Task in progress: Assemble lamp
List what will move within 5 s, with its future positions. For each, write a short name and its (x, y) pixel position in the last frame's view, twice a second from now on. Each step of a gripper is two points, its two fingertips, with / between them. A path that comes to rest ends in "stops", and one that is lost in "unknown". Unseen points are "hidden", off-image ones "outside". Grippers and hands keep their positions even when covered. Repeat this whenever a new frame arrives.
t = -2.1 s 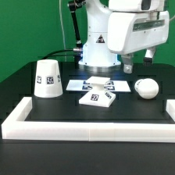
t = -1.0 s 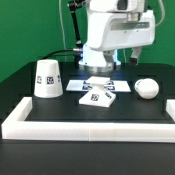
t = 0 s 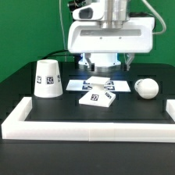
white lamp base: (98, 94) (98, 94) (98, 94) (98, 94) (98, 94) (98, 94) (102, 95) (114, 101) (122, 106) (126, 109) (141, 113)
gripper: (95, 71)/(123, 70) (91, 72)/(118, 73) (88, 73)/(113, 74) (86, 77)/(111, 79) (86, 84)/(110, 86) (89, 84)/(108, 85) (90, 84)/(110, 85) (101, 91)/(122, 90) (116, 99)/(139, 98) (116, 99)/(139, 98) (130, 103)/(154, 101)

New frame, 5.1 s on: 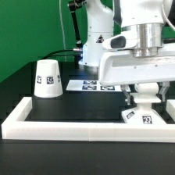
white lamp base: (144, 114) (160, 117) (160, 116) (158, 116) stops
gripper: (133, 104)/(157, 102) (149, 108)/(173, 106) (149, 108)/(173, 105) (139, 95)/(170, 93) (138, 86)/(167, 84) (140, 86)/(168, 84) (141, 86)/(168, 84) (141, 87)/(167, 85) (142, 86)/(167, 84) (137, 86)/(162, 84) (135, 88)/(159, 86)

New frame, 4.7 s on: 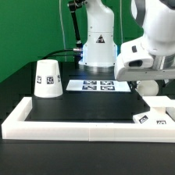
white light bulb: (147, 89) (147, 89) (147, 89) (144, 85) (144, 71) (144, 71) (144, 64) (144, 58) (143, 60) (150, 59) (156, 57)
gripper: (137, 87)/(161, 86) (135, 89)/(158, 88) (133, 92)/(157, 91) (134, 91)/(154, 90) (133, 76)/(154, 74) (134, 73)/(156, 71) (133, 72)/(156, 69) (133, 61)/(157, 58) (131, 58)/(157, 56) (138, 53)/(165, 51) (142, 54)/(170, 52)

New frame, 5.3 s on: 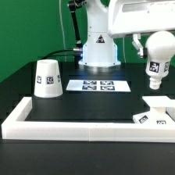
white light bulb: (160, 57) (161, 63) (162, 69) (163, 71) (163, 72) (164, 73) (163, 75) (163, 77) stops
gripper: (147, 57)/outside (148, 61)/outside (150, 68)/outside (150, 70)/outside (151, 70)/outside (152, 72)/outside (152, 77)/outside (151, 77)/outside (147, 77)/outside (145, 67)/outside (145, 64)/outside

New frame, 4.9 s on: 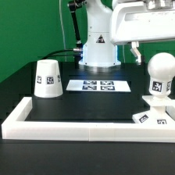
white light bulb: (162, 77) (162, 77) (162, 77) (161, 77) (162, 77) (163, 77) (164, 77) (166, 76) (167, 76) (161, 77) (161, 77)
gripper: (145, 64)/outside (145, 66)/outside (145, 72)/outside (148, 72)/(173, 69) (148, 72)/outside (150, 70)/outside (153, 69)/outside (162, 68)/(173, 74) (168, 68)/(171, 75) (166, 66)/(173, 75) (161, 68)/outside

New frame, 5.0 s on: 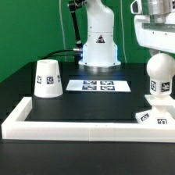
gripper: (161, 68)/outside (152, 70)/outside (145, 74)/outside (143, 76)/outside (149, 77)/(173, 70) (156, 77)/(169, 70) (158, 77)/(163, 70) (156, 77)/(163, 70) (152, 76)/(172, 71) (150, 75)/outside (148, 74)/outside

